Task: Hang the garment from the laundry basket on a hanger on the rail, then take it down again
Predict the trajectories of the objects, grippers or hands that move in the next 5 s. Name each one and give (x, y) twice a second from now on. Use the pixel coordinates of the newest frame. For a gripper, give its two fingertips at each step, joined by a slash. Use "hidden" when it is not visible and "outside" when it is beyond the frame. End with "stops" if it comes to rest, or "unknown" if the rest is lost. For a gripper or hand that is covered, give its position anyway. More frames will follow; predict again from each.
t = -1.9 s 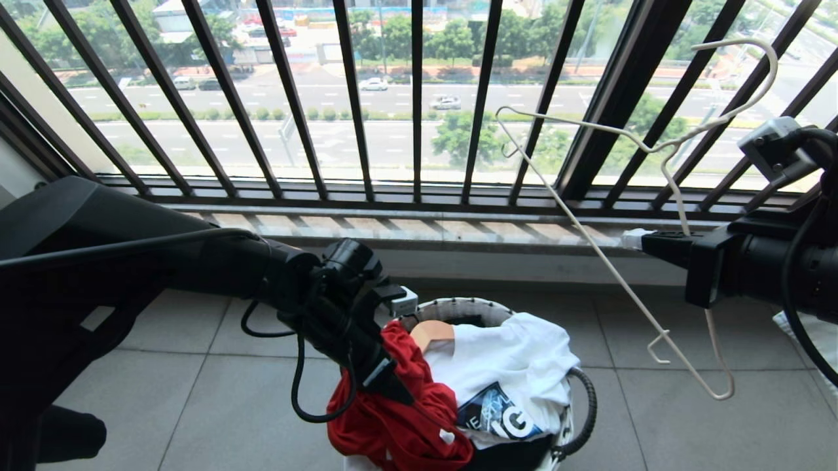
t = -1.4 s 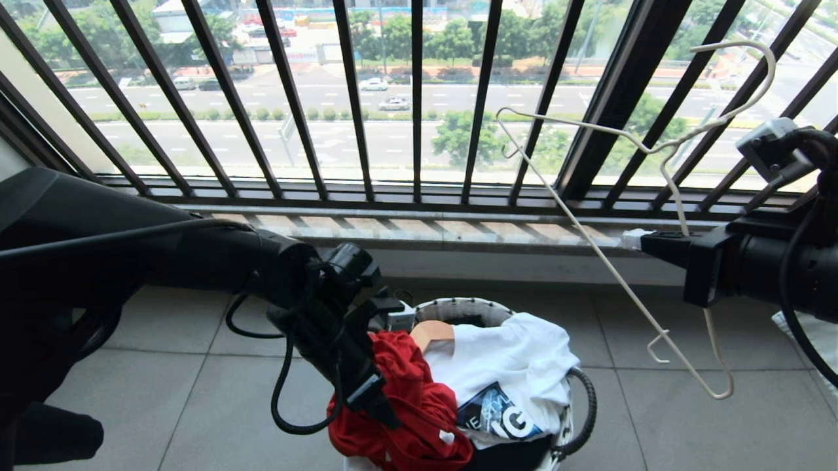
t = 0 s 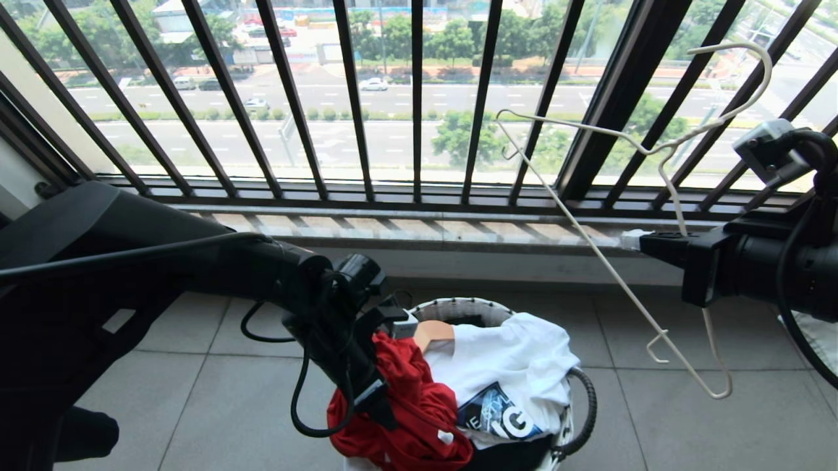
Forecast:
robot's left gripper: (370, 380)/(401, 427) (375, 386)/(396, 418) (384, 398)/(385, 399) (383, 389)/(384, 390) (362, 351)/(363, 353) (377, 329)/(379, 331) (381, 306)/(383, 308) (384, 334)/(386, 335) (382, 342)/(385, 345) (369, 326)/(398, 360) (360, 323)/(397, 369)

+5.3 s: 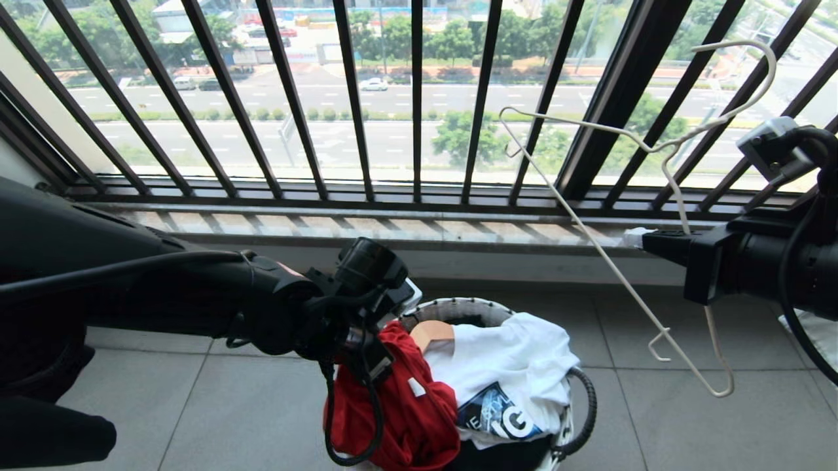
red T-shirt: (392, 400) (392, 400) (392, 400) (391, 400) (390, 399) (391, 397) (393, 395) (395, 396) (396, 397) (395, 392) (392, 383)
white wire hanger: (646, 212) (646, 212) (646, 212) (644, 212) (643, 212) (643, 212) (643, 212) (644, 212) (645, 212) (641, 217) (633, 234)
robot's left gripper: (355, 322)/(393, 369) (356, 326)/(390, 367) (370, 345)/(373, 348) (381, 326)/(383, 328) (391, 310)/(394, 312) (391, 307)/(393, 309) (395, 297)/(398, 299) (395, 296)/(398, 297) (394, 297)/(397, 299) (392, 298)/(395, 300) (381, 265)/(384, 267)

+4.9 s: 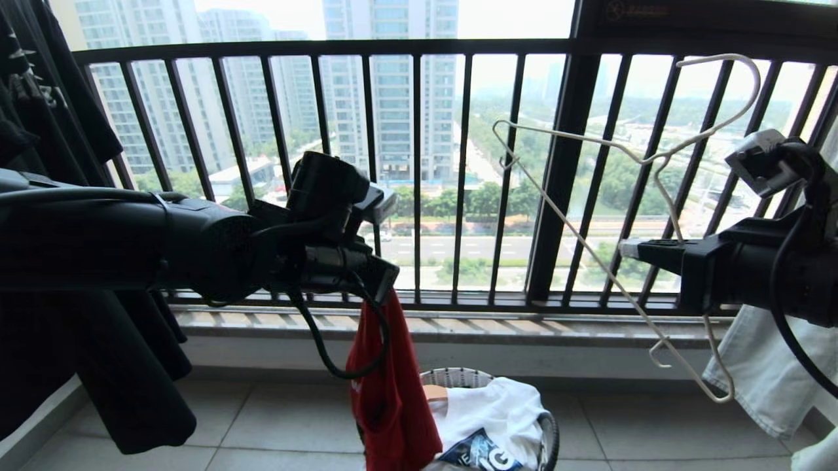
red T-shirt: (393, 386) (385, 367) (385, 364) (386, 364) (385, 361) stops
white wire hanger: (636, 224) (608, 300) (574, 329) (537, 346) (508, 324) (505, 321) (507, 321) (510, 320) (511, 317) (508, 307) (500, 305)
robot's left gripper: (383, 269)/(386, 270) (373, 234)/(376, 234) (370, 228)/(373, 229) (370, 230)/(373, 231) (369, 226)/(372, 227) stops
robot's right gripper: (624, 251)/(627, 250) (613, 336)/(615, 333) (583, 373)/(584, 370) (553, 396)/(554, 392) (517, 369)/(519, 367) (509, 363)/(511, 362) (515, 358)/(517, 356) (516, 358)/(518, 356) (518, 352)/(520, 350) (509, 335)/(511, 334) (495, 332)/(497, 331)

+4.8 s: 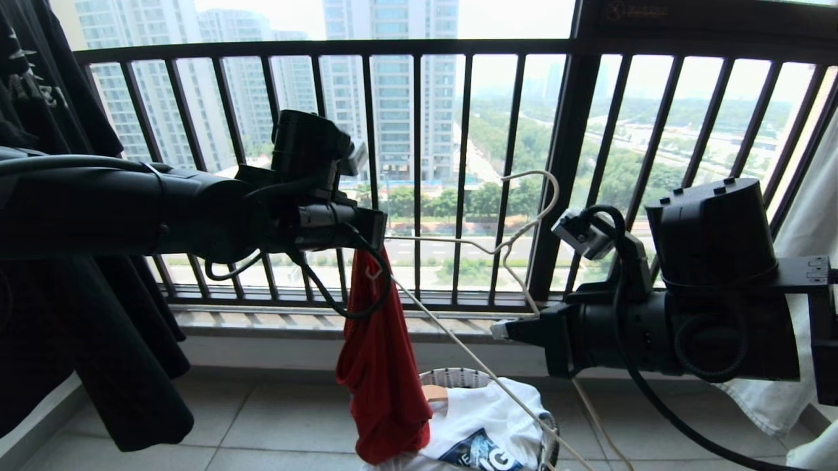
red T-shirt: (382, 358) (385, 356) (388, 364) (395, 373) (399, 369) (415, 357) (418, 353) (422, 348) (435, 344) (452, 347) (447, 340)
white wire hanger: (503, 305) (497, 306) (489, 333) (478, 364) (504, 326) (520, 312) (532, 303) (544, 295) (547, 287) (531, 280) (520, 286)
robot's left gripper: (371, 223)/(374, 224) (373, 222)/(376, 222) (381, 232)/(385, 232) (408, 249)/(412, 250) (435, 260)/(439, 261) (439, 241)/(443, 242) (472, 217)/(476, 218) (480, 224)/(485, 226) (525, 220)/(530, 222) (540, 231)/(545, 234) (547, 207)/(552, 209)
robot's right gripper: (498, 332)/(501, 331) (499, 327)/(501, 326) (511, 340)/(514, 338) (501, 383)/(503, 381) (519, 344)/(521, 342) (536, 322)/(538, 321) (537, 334)/(539, 332) (558, 316)/(559, 314) (556, 318)/(557, 316) (532, 302)/(533, 300) (524, 316)/(525, 314)

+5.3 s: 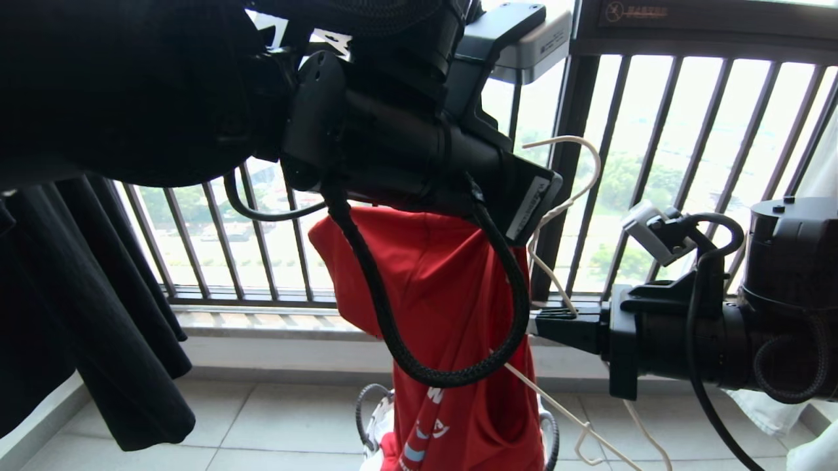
red T-shirt: (443, 335) (445, 334) (449, 336) (470, 351) (466, 350) (459, 338) (455, 331) (431, 328) (393, 329) (373, 333) (371, 335)
white wire hanger: (513, 290) (521, 288) (526, 290) (536, 300) (530, 288) (528, 287) (521, 288) (498, 279) (470, 284) (462, 295) (468, 300)
robot's left gripper: (532, 190)/(537, 192) (542, 184)/(547, 186) (528, 180)/(575, 205) (493, 198)/(570, 248) (482, 183)/(576, 241) (429, 198)/(517, 258) (362, 206)/(403, 228) (311, 173)/(313, 174) (290, 198)/(291, 200) (335, 219)/(342, 244) (344, 204)/(360, 284)
robot's right gripper: (519, 325)/(521, 323) (520, 328)/(521, 326) (520, 328)/(521, 326) (520, 319)/(521, 317) (521, 324)/(523, 322) (521, 323)/(522, 321) (518, 328)/(519, 326) (497, 306)/(498, 304) (480, 336)/(480, 334) (490, 360)/(489, 357) (496, 376)/(495, 372)

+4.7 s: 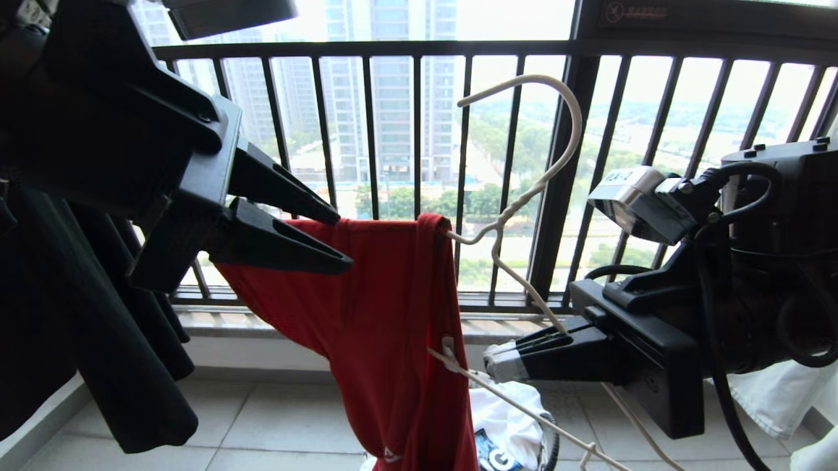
red T-shirt: (369, 335) (371, 335) (390, 335) (381, 331) (375, 330) (379, 328) (380, 327) (377, 328) (357, 335) (324, 343) (322, 344)
white wire hanger: (461, 298) (472, 302) (490, 301) (489, 297) (486, 296) (492, 291) (490, 289) (485, 288) (468, 292) (443, 290) (432, 288)
robot's left gripper: (339, 212)/(351, 258) (355, 213)/(373, 308) (394, 191)/(431, 281) (387, 184)/(430, 277) (409, 204)/(457, 299) (421, 207)/(481, 282) (407, 215)/(463, 289) (401, 221)/(452, 301) (411, 241)/(433, 278) (415, 254)/(420, 263) (413, 252)/(418, 260)
robot's right gripper: (492, 367)/(491, 364) (500, 382)/(498, 378) (515, 392)/(513, 387) (519, 386)/(517, 382) (522, 387)/(520, 382) (526, 383)/(524, 378) (531, 370)/(529, 365) (531, 370)/(529, 365) (531, 367)/(529, 362) (533, 352)/(531, 348) (543, 369)/(523, 324)

